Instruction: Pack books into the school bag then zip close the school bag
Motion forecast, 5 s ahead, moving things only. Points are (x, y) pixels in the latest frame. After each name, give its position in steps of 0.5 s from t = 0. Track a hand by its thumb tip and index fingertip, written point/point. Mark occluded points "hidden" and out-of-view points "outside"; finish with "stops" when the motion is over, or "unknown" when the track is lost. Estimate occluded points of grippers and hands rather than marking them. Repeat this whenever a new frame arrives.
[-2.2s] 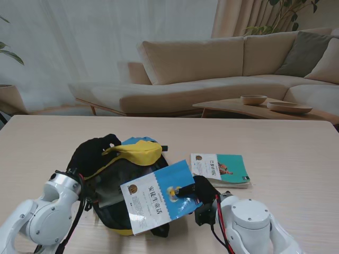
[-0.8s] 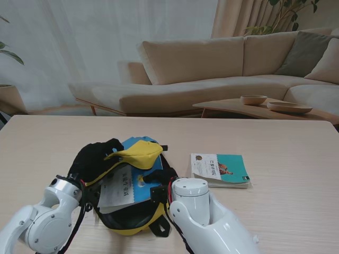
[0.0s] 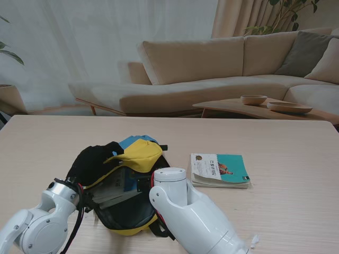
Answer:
left hand: (120, 161)/(123, 153) (120, 162)/(124, 154) (121, 163)/(125, 155) (121, 163)/(125, 155) (122, 162)/(126, 154) (124, 161)/(126, 152) (126, 163)/(127, 153) (132, 177)/(135, 168) (142, 195)/(142, 181) (144, 189)/(144, 170) (143, 180)/(144, 160)
right hand: (133, 174)/(140, 166) (130, 173)/(136, 164) (126, 172)/(133, 162) (125, 170)/(132, 160) (133, 170)/(139, 158) (150, 173)/(152, 157) (166, 181)/(163, 159) (181, 168)/(178, 154) (188, 156)/(186, 147) (195, 155)/(193, 143) (207, 157)/(204, 144)

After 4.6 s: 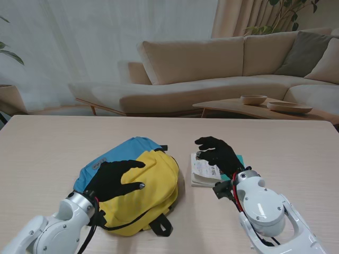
left hand: (144, 186)/(145, 165) (143, 177)/(144, 158) (141, 177)/(143, 158) (141, 178)/(143, 158) (142, 179)/(144, 159) (142, 179)/(144, 160) (142, 180)/(145, 160) stops
right hand: (197, 155)/(195, 142) (211, 158)/(208, 145) (223, 167)/(213, 149) (226, 172)/(217, 151) (226, 173)/(217, 150) (225, 171)/(218, 151) (225, 171)/(218, 152) (227, 174)/(219, 154) (231, 180)/(220, 154) stops

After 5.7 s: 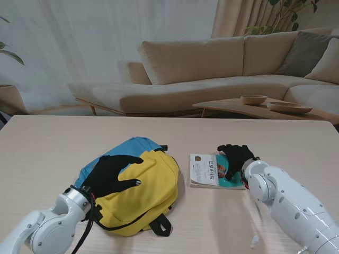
teal and white book: (218, 171) (218, 171) (217, 172) (217, 173) (218, 174) (218, 175) (218, 174) (217, 176) (216, 177) (215, 179) (219, 175)
right hand: (226, 178)/(218, 149) (225, 177)/(218, 151) (222, 176)/(216, 151) (222, 176)/(218, 153) (227, 180)/(224, 156) (227, 180)/(226, 157) (226, 179)/(225, 156) (224, 176)/(224, 157) (221, 173)/(224, 159) (225, 171)/(223, 161) (229, 167)/(227, 157)

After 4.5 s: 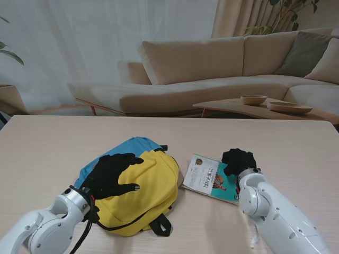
teal and white book: (215, 179) (219, 175) (226, 165) (224, 154) (216, 147) (195, 163) (178, 171) (172, 171) (158, 158) (160, 152) (166, 148)
left hand: (139, 187)/(143, 161) (139, 186)/(143, 160) (140, 185)/(143, 160) (141, 183)/(144, 158) (149, 175)/(152, 146) (155, 169)/(157, 138) (159, 173)/(160, 149) (158, 171)/(156, 154) (144, 161)/(143, 145) (145, 155)/(143, 139) (150, 151)/(148, 137)
right hand: (225, 171)/(223, 161) (229, 166)/(227, 156) (234, 156)/(233, 147) (234, 146)/(234, 137) (229, 140)/(230, 130) (209, 153)/(210, 144) (192, 162)/(194, 152) (188, 163)/(189, 153) (192, 155)/(193, 128) (191, 161)/(194, 136) (187, 166)/(192, 148)

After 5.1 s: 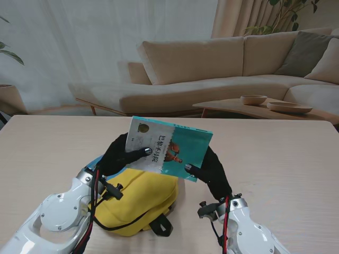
teal and white book: (167, 148) (172, 152) (174, 156) (177, 155) (188, 145) (192, 143) (192, 144) (193, 144) (187, 160) (180, 176) (171, 186)
left hand: (151, 151)/(149, 137) (155, 153)/(153, 140) (156, 160)/(154, 144) (151, 175)/(151, 154) (142, 201)/(147, 179) (144, 217)/(148, 193) (148, 221)/(150, 193) (145, 204)/(149, 190) (135, 185)/(137, 173) (123, 165)/(125, 156) (117, 152)/(118, 144)
right hand: (185, 167)/(192, 150) (188, 164)/(194, 155) (188, 164)/(195, 157) (193, 159)/(199, 154) (203, 150)/(210, 146) (207, 148)/(213, 144) (207, 149)/(214, 145) (208, 149)/(215, 146) (202, 162)/(208, 157) (196, 175)/(202, 169) (187, 182)/(193, 176)

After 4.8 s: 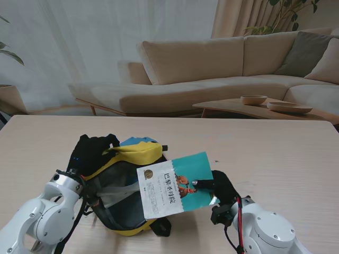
teal and white book: (176, 186) (161, 185) (147, 183) (138, 181) (133, 178) (130, 178) (128, 177) stops
left hand: (117, 153)/(118, 145) (117, 150)/(119, 142) (119, 151)/(120, 144) (120, 153)/(122, 145) (122, 155)/(123, 148) (124, 157)/(126, 150) (125, 159)/(127, 152) stops
right hand: (192, 183)/(198, 176) (176, 181)/(182, 175) (161, 178)/(167, 172) (151, 176)/(157, 169) (145, 173)/(151, 166) (139, 173)/(146, 165) (134, 173)/(141, 164) (130, 173)/(137, 163) (135, 172)/(141, 161) (140, 171)/(146, 160) (145, 170)/(150, 158)

